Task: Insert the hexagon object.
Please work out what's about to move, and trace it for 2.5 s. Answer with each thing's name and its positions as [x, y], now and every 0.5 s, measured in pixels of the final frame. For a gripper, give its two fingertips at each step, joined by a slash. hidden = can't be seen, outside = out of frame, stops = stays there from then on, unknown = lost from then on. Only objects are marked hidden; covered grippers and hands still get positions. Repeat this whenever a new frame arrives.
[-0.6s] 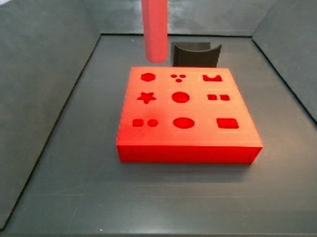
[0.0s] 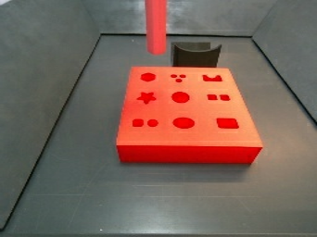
red hexagonal peg: [156, 10] [156, 15] [158, 25] [149, 30] [148, 37] [147, 42]
robot gripper: outside outside outside [139, 5]/[159, 3] [138, 13]/[159, 11] [137, 21]/[158, 18]

